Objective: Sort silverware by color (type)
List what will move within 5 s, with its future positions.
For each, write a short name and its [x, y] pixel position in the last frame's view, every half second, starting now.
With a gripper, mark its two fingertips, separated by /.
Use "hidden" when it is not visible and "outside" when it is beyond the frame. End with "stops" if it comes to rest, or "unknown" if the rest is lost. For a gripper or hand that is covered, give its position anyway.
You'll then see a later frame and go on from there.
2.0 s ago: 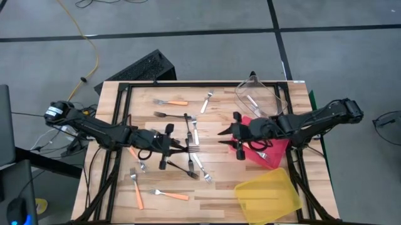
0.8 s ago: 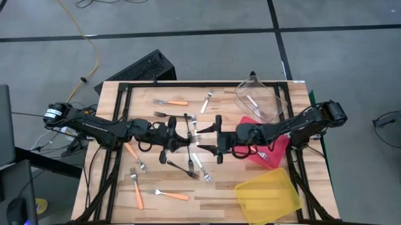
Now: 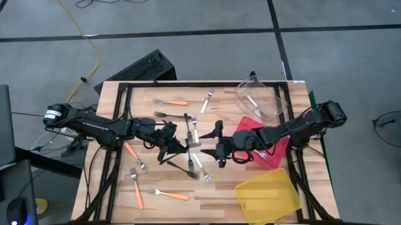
black fork: [181, 152] [182, 152] [182, 153] [183, 153] [184, 152] [185, 151] [185, 150] [190, 148] [213, 151] [244, 161] [259, 178]
robot's left gripper: [187, 151]/[187, 151] [187, 151]/[187, 151] [187, 151]/[187, 151] [190, 152]/[190, 152] [191, 150]/[190, 150] [191, 150]/[191, 150] [192, 148]/[191, 148] [193, 143]/[191, 148] [193, 137]/[191, 143] stops
robot's right gripper: [200, 150]/[199, 137] [199, 152]/[197, 139] [198, 152]/[197, 138] [199, 152]/[197, 139] [200, 153]/[198, 139] [199, 147]/[198, 143] [199, 144]/[199, 143] [200, 141]/[200, 140] [221, 146]/[221, 146] [264, 155]/[264, 155] [280, 171]/[280, 171]

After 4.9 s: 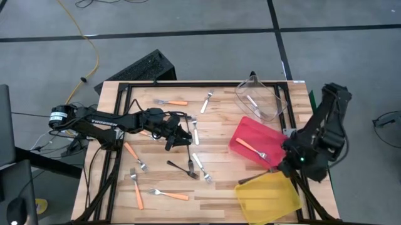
black fork: [258, 176] [263, 187] stops
robot's left gripper: [192, 138]/[191, 143] [192, 138]/[191, 143] [192, 137]/[191, 142] [192, 134]/[192, 139] [192, 133]/[192, 139] [192, 133]/[193, 138] [192, 132]/[193, 138] [187, 147]/[185, 153] [172, 165]/[170, 173] [157, 182]/[155, 191] [157, 179]/[157, 187]
robot's right gripper: [277, 169]/[277, 169] [281, 181]/[282, 181] [280, 184]/[280, 184] [281, 183]/[282, 183] [283, 179]/[284, 178] [284, 177]/[288, 175] [282, 177]/[286, 174] [264, 173]/[268, 170] [248, 163]/[251, 159] [239, 155]/[241, 150] [236, 152]/[238, 148]

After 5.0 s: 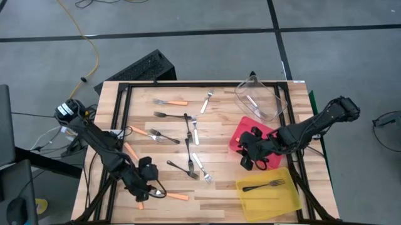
orange-handled fork: [169, 194] [169, 194] [169, 194] [169, 194] [169, 193] [168, 192] [166, 187] [164, 167] [163, 150] [165, 142] [166, 134]
robot's left gripper: [157, 179]/[157, 187] [164, 182]/[163, 191] [167, 183]/[166, 193] [168, 188]/[165, 196] [166, 189]/[164, 195] [165, 190]/[165, 191] [163, 187]/[163, 188] [166, 161]/[166, 161] [170, 143]/[170, 143] [173, 139]/[173, 139] [173, 131]/[173, 132]
robot's right gripper: [236, 152]/[238, 148] [236, 152]/[238, 148] [236, 152]/[238, 148] [236, 152]/[238, 148] [236, 152]/[238, 148] [236, 152]/[238, 148] [236, 152]/[238, 148] [231, 150]/[233, 146] [217, 143]/[219, 138] [196, 145]/[197, 138] [186, 138]/[189, 126]

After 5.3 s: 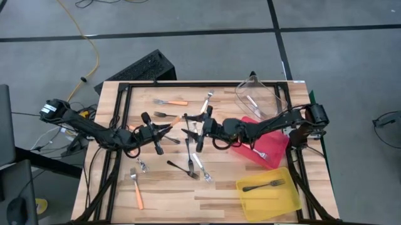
orange-handled fork: [167, 129] [168, 126] [168, 124] [169, 122] [172, 120] [175, 120] [179, 129] [181, 124] [174, 120] stops
robot's left gripper: [172, 126]/[172, 126] [172, 124]/[172, 124] [172, 121]/[172, 121] [172, 120]/[172, 120] [174, 123]/[174, 123] [173, 121]/[173, 121] [173, 121]/[173, 121] [175, 128]/[175, 128] [170, 121]/[173, 125] [166, 115]/[170, 119] [171, 117]/[176, 121]
robot's right gripper: [182, 129]/[185, 117] [176, 122]/[180, 111] [174, 117]/[178, 107] [175, 112]/[178, 106] [177, 107]/[177, 107] [178, 117]/[180, 112] [178, 128]/[179, 120] [185, 136]/[187, 128] [189, 139]/[190, 131] stops

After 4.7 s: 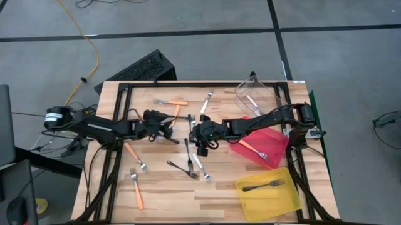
orange-handled fork: [174, 120] [174, 120] [173, 119] [172, 118] [171, 117] [170, 126] [169, 134] [172, 137] [178, 135] [183, 134] [185, 134]
robot's left gripper: [168, 117]/[172, 121] [171, 119]/[175, 122] [172, 123]/[174, 125] [175, 124]/[175, 124] [175, 113]/[175, 114] [176, 118]/[177, 119] [174, 133]/[174, 134] [174, 137]/[174, 137] [182, 130]/[182, 131] [186, 131]/[186, 132] [188, 131]/[188, 131]
robot's right gripper: [189, 141]/[190, 134] [190, 142]/[191, 134] [190, 142]/[191, 134] [189, 142]/[190, 135] [186, 143]/[188, 136] [181, 142]/[183, 134] [197, 150]/[198, 143] [207, 132]/[209, 124] [204, 138]/[204, 129] [200, 135]/[201, 124] [198, 136]/[199, 126]

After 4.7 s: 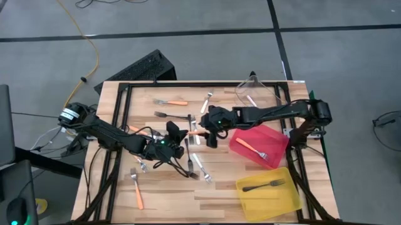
orange-handled fork: [185, 134] [185, 134] [185, 134] [191, 128] [198, 120] [218, 112] [236, 114] [249, 125] [255, 131] [258, 136] [259, 142]
robot's left gripper: [187, 131]/[187, 132] [188, 131]/[188, 132] [188, 131]/[188, 131] [190, 131]/[190, 135] [184, 127]/[186, 133] [173, 122]/[175, 130] [171, 123]/[174, 131] [159, 111]/[163, 119] [139, 99]/[142, 107] [139, 100]/[142, 109] [141, 107]/[143, 116]
robot's right gripper: [198, 135]/[199, 125] [198, 136]/[199, 127] [198, 134]/[198, 132] [198, 134]/[198, 131] [202, 128]/[202, 125] [225, 119]/[226, 118] [246, 124]/[247, 123] [258, 135]/[260, 133] [267, 141]/[268, 140] [267, 145]/[268, 143] [268, 151]/[269, 150]

